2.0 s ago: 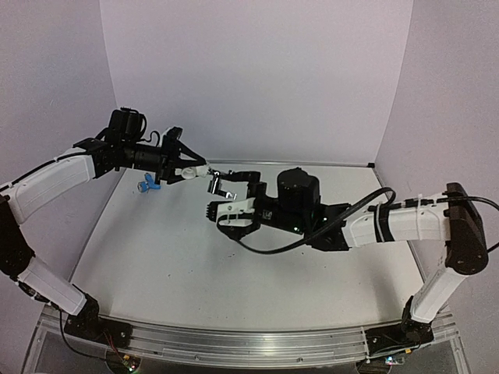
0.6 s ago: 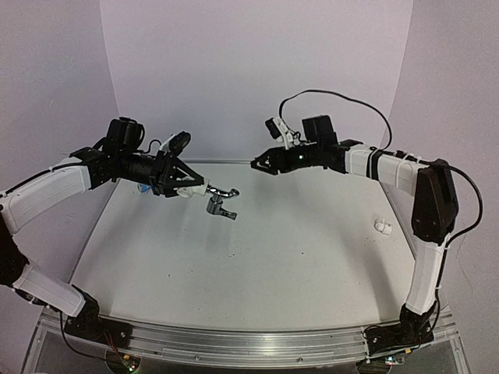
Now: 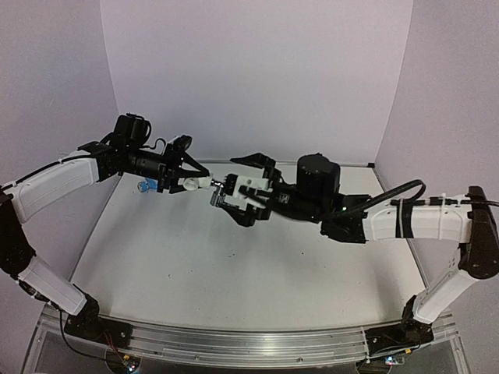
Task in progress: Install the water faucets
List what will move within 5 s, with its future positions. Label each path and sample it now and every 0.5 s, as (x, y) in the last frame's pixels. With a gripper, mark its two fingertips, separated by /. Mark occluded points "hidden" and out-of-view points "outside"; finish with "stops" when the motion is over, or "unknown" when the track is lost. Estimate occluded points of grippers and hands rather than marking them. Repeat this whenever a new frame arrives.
chrome faucet: (221, 195) (222, 193) (223, 193) (218, 202) (212, 204) (213, 209) (228, 207) (235, 206) (247, 201) (254, 195) (245, 191)
white elbow fitting: (197, 183) (197, 183) (197, 186) (190, 193) (183, 202) (183, 209) (201, 207) (218, 199) (230, 190) (236, 183) (225, 180)
left gripper: (209, 175)/(209, 171) (209, 175)/(209, 172) (209, 177)/(209, 174) (199, 194)/(199, 185) (189, 208)/(192, 195) (188, 213)/(192, 201) (207, 207)/(209, 201) (225, 195)/(226, 192) (239, 184)/(239, 182) (245, 177)/(246, 174) (236, 174)/(236, 171)
right gripper: (230, 160)/(219, 205) (212, 178)/(209, 220) (213, 180)/(212, 214) (207, 190)/(206, 215) (210, 201)/(211, 213) (238, 188)/(239, 194) (278, 177)/(277, 182) (300, 179)/(298, 185) (281, 183)/(277, 203) (259, 185)/(255, 214) (250, 186)/(248, 201)

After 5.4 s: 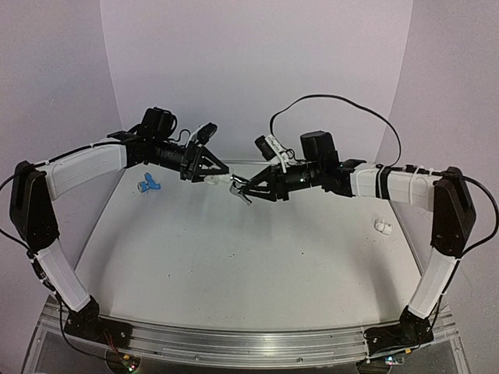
chrome faucet: (239, 188) (235, 189) (232, 190) (225, 184) (225, 178) (224, 183) (226, 199) (218, 201) (218, 192) (222, 185) (219, 185)
white elbow fitting: (218, 178) (214, 177) (212, 177) (207, 171) (204, 165) (204, 173) (204, 192) (193, 203) (195, 203) (197, 197) (193, 198)
left gripper: (228, 171)/(229, 168) (223, 171)/(224, 168) (221, 171)/(223, 169) (215, 165)/(218, 163) (213, 157)/(216, 158) (213, 165)/(216, 166) (215, 185)/(217, 182) (199, 205)/(199, 194) (201, 205)/(200, 194) (206, 195)/(206, 190) (203, 194)/(202, 191)
right gripper: (242, 186)/(242, 192) (243, 173)/(244, 184) (243, 170)/(239, 196) (230, 170)/(218, 210) (227, 154)/(217, 199) (224, 170)/(218, 189) (225, 191)/(221, 213) (218, 198)/(217, 212) (222, 196)/(220, 205) (225, 185)/(220, 203) (214, 186)/(212, 197)

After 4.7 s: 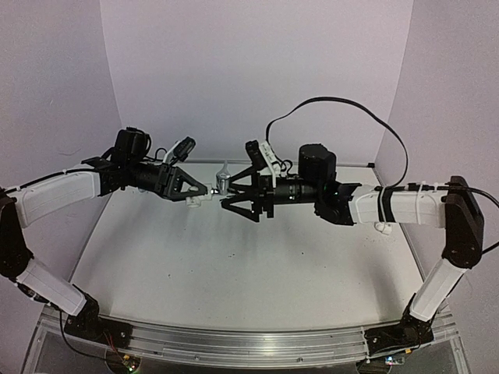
chrome faucet: (224, 183) (217, 186) (224, 196) (266, 198) (286, 201) (297, 204) (300, 205) (300, 205) (300, 205) (300, 205) hidden
white elbow fitting: (198, 195) (191, 200) (205, 209) (251, 209) (271, 207) (280, 205) (283, 204) (283, 204) (283, 204) (283, 204) hidden
blue faucet: hidden hidden hidden hidden hidden (149, 184) (149, 184) (152, 185) (190, 198) (226, 214) (238, 223)
left gripper: (207, 192)/(207, 189) (200, 195)/(199, 191) (203, 195)/(203, 192) (200, 194)/(200, 190) (185, 188)/(181, 180) (164, 180)/(156, 167) (152, 178)/(142, 164) (145, 177)/(135, 164) (149, 186)/(143, 177) (164, 186)/(161, 181) (198, 194)/(197, 191)
right gripper: (226, 182)/(221, 203) (208, 188)/(208, 194) (220, 191)/(221, 197) (260, 195)/(261, 199) (292, 197)/(296, 201) (321, 199)/(329, 204) (334, 202)/(343, 210) (338, 205)/(349, 215) (334, 204)/(347, 213) (325, 204)/(342, 212) (284, 211)/(305, 218)

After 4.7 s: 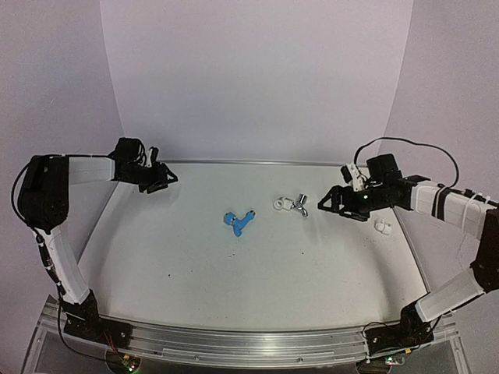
blue faucet: (238, 223) (238, 223) (238, 223) (238, 223) (237, 222) (235, 220) (228, 202) (225, 206) (219, 201) (201, 199) (191, 199)
left gripper: (178, 180)/(176, 177) (211, 204)/(211, 201) (193, 210)/(191, 207) (172, 199)/(171, 196) (173, 205)/(171, 201) (192, 217)/(190, 213) (222, 213)/(220, 208) (234, 205)/(230, 200) (231, 201)/(228, 196) (215, 201)/(212, 197) (205, 204)/(203, 199)
right gripper: (318, 206)/(337, 213) (262, 214)/(284, 221) (242, 207)/(263, 222) (236, 214)/(249, 221) (238, 212)/(248, 219) (239, 210)/(247, 216) (235, 192)/(241, 199) (233, 194)/(239, 202) (234, 191)/(241, 202) (257, 192)/(265, 213) (334, 186)/(339, 204)

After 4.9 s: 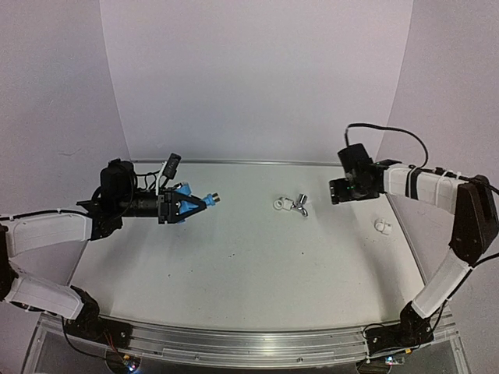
blue faucet: (192, 202) (183, 181) (178, 172) (177, 174) (176, 177) stops
white elbow fitting: (383, 227) (383, 227) (368, 227) (334, 227) (302, 227) (284, 243) (273, 253) stops
left gripper: (207, 206)/(204, 202) (197, 188)/(195, 183) (192, 180)/(189, 173) (191, 182)/(188, 176) (190, 185)/(187, 178) stops
right gripper: (331, 184)/(334, 203) (357, 203)/(371, 211) (355, 213)/(375, 216) (323, 213)/(340, 218) (293, 212)/(306, 221) (277, 229)/(289, 239) (271, 238)/(279, 246) (279, 237)/(284, 239) (275, 244)/(289, 245) (270, 252)/(294, 250) (268, 258)/(295, 255)

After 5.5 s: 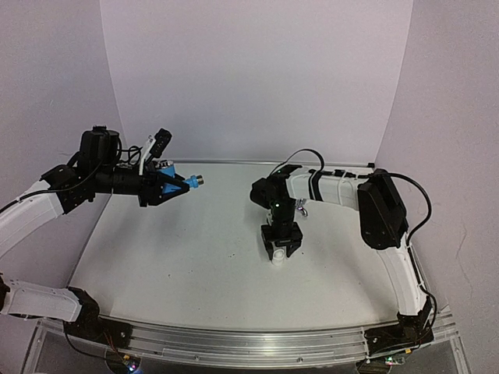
blue faucet: (176, 180) (180, 186) (184, 191) (187, 180) (189, 164) (188, 165) (187, 166) (186, 167) (184, 168) (179, 167) (172, 165)
white elbow fitting: (278, 253) (274, 213) (270, 173) (256, 161) (240, 155) (236, 157) (233, 161) (232, 163) (230, 164) (223, 165) (216, 164)
left gripper: (189, 188)/(187, 181) (193, 194)/(192, 186) (197, 201)/(196, 192) (200, 187)/(200, 185) (203, 168)/(204, 174) (203, 168)/(204, 174) (203, 167)/(204, 175) (203, 168)/(203, 176) (201, 170)/(202, 177) (196, 172)/(195, 173) (189, 173)/(188, 167)
right gripper: (271, 259)/(288, 256) (268, 216)/(276, 218) (266, 172)/(264, 181) (251, 157)/(250, 171) (233, 150)/(234, 168) (229, 152)/(230, 170) (227, 156)/(228, 174) (226, 158)/(227, 176) (224, 158)/(226, 177) (220, 158)/(218, 175) (215, 157)/(211, 171)

